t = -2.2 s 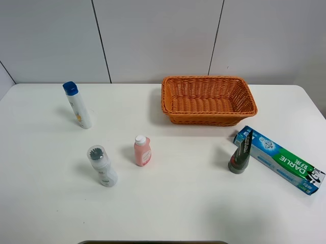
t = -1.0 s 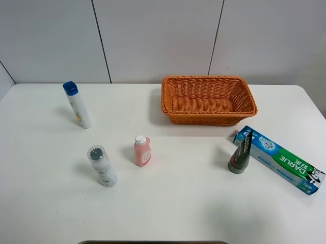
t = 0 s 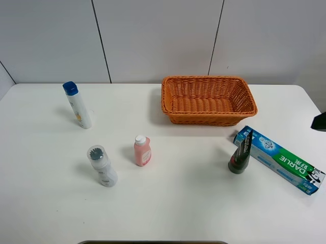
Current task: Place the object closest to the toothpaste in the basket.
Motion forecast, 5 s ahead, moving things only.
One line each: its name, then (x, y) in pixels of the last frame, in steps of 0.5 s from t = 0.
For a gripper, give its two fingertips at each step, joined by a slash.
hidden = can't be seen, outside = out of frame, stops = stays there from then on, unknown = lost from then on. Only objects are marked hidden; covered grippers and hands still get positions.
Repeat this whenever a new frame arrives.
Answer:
black robot gripper: (311, 127)/(325, 144) (284, 129)/(309, 146) (257, 130)/(291, 148) (233, 134)/(275, 151) (224, 144)/(263, 159) (222, 148)/(260, 162) (222, 148)/(259, 162) (225, 151)/(259, 163) (234, 155)/(249, 159) (236, 156)/(247, 159) (238, 150)/(248, 153)

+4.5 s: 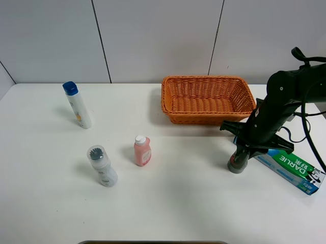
black L'Oreal tube: (241, 155) (243, 150) (244, 144) (249, 129) (251, 103) (244, 72) (224, 73) (216, 85) (210, 95) (208, 99) (208, 99)
black robot gripper: (236, 156)/(247, 159) (238, 150)/(248, 153) (239, 144)/(250, 147) (243, 128)/(254, 131) (245, 102)/(255, 104) (237, 72)/(247, 73) (218, 74)/(228, 75) (210, 86)/(219, 88) (204, 96)/(213, 98) (202, 100)/(211, 101) (201, 100)/(211, 101)

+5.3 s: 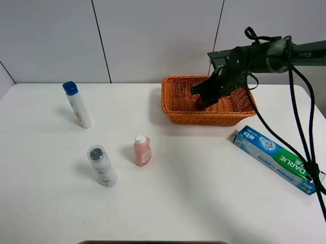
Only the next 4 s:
black robot gripper: (201, 100)/(212, 101) (194, 98)/(228, 98) (194, 87)/(231, 86) (200, 59)/(237, 56) outside outside outside outside outside

